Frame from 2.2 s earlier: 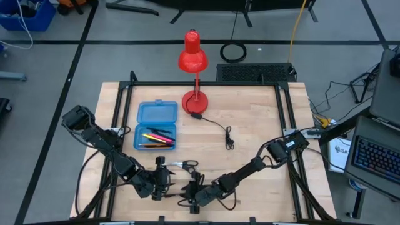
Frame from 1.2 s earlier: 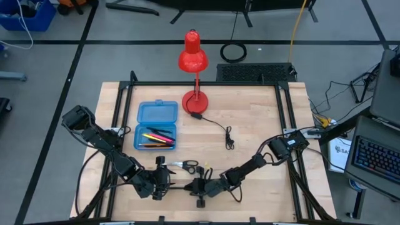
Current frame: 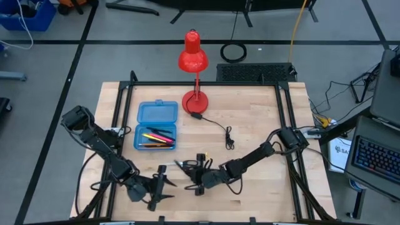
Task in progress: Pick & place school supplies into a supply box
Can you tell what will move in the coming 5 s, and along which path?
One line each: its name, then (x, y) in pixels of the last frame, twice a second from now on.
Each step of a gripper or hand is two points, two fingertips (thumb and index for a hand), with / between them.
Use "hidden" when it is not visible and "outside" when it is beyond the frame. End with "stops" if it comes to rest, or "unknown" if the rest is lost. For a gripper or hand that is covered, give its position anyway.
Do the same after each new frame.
robot's left gripper: (177, 186)/(175, 196) (174, 195)/(170, 204) (175, 192)/(172, 202) (175, 192)/(172, 201) (175, 191)/(172, 201) (175, 191)/(172, 201) (175, 191)/(172, 200) (174, 192)/(171, 201) (172, 195)/(168, 204) stops
robot's right gripper: (185, 174)/(185, 174) (182, 173)/(182, 173) (186, 187)/(187, 181) (186, 183)/(189, 174) (190, 175)/(192, 171) (191, 173)/(191, 172) (187, 175)/(187, 174) (182, 167)/(182, 167) (179, 171)/(179, 171) (177, 188)/(179, 178) (175, 179)/(179, 171)

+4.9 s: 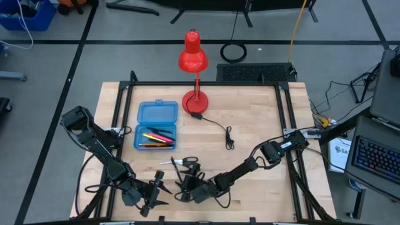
black pen: (177, 170) (175, 169) (173, 169) (173, 168) (174, 168) (173, 163) (166, 148) (162, 139) stops
robot's left gripper: (172, 194)/(169, 204) (173, 194)/(169, 204) (172, 194)/(169, 203) (172, 194)/(169, 203) (173, 194)/(170, 204) (174, 193)/(171, 202) (167, 194)/(164, 204) (165, 191)/(163, 202) stops
robot's right gripper: (175, 182)/(179, 172) (176, 173)/(179, 166) (179, 166)/(181, 164) (179, 166)/(180, 166) (177, 168)/(178, 167) (175, 165)/(176, 164) (170, 152)/(170, 151) (166, 139)/(166, 138) (166, 138)/(166, 134) (164, 142)/(165, 134) (170, 143)/(171, 136)

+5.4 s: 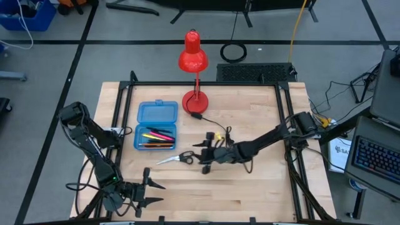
black-handled scissors: (178, 158) (178, 158) (178, 158) (178, 158) (178, 158) (178, 158) (179, 162) (181, 167) (183, 171) (182, 168) (177, 155)
robot's left gripper: (166, 189)/(164, 199) (167, 186)/(166, 196) (168, 186)/(166, 196) (167, 185)/(166, 195) (168, 184)/(167, 195) stops
robot's right gripper: (189, 152)/(190, 145) (197, 155)/(197, 148) (196, 157)/(197, 150) (189, 158)/(191, 151) (188, 159)/(190, 153) (188, 159)/(190, 153) (188, 160)/(190, 155) (188, 160)/(190, 155) (189, 159)/(189, 158) (187, 156)/(187, 155) (183, 145)/(183, 145)

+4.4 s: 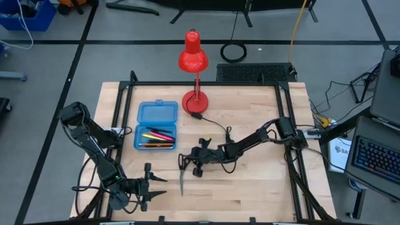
black-handled scissors: (182, 171) (178, 158) (174, 145) (170, 132) (161, 126) (154, 127) (154, 126) (155, 125) (155, 126) (158, 130) (159, 133)
robot's right gripper: (187, 156)/(187, 156) (183, 148)/(183, 148) (182, 134)/(182, 134) (182, 123)/(182, 123) (174, 119)/(174, 119) (166, 120)/(166, 120) (166, 119)/(166, 119) (167, 118)/(167, 118) (166, 119)/(167, 119) (165, 122)/(167, 120) (165, 126)/(167, 123)

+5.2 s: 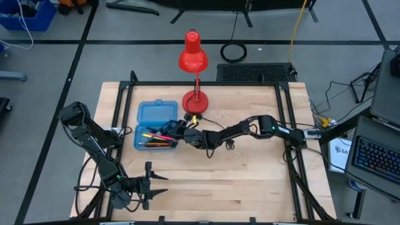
robot's left gripper: (168, 179)/(168, 189) (169, 180)/(168, 190) (172, 178)/(171, 188) (175, 181)/(175, 183) (168, 183)/(168, 184) (156, 173)/(155, 173) (155, 166)/(155, 167) (150, 160)/(150, 160) (150, 153)/(150, 153) (150, 148)/(150, 149) (152, 142)/(152, 144)
robot's right gripper: (166, 124)/(168, 121) (178, 126)/(180, 123) (180, 161)/(180, 160) (181, 186)/(181, 186) (191, 179)/(191, 179) (217, 163)/(217, 163) (233, 160)/(233, 160) (241, 155)/(241, 155) (250, 151)/(250, 151) (250, 151)/(250, 151) (249, 147)/(249, 147)

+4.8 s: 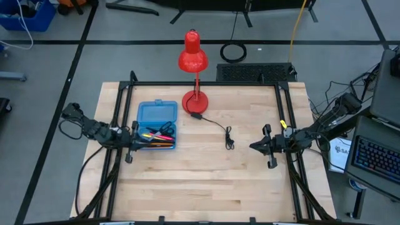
human hand: outside outside outside outside outside outside outside outside outside (25, 143)/(30, 140) (12, 117)/(19, 114)

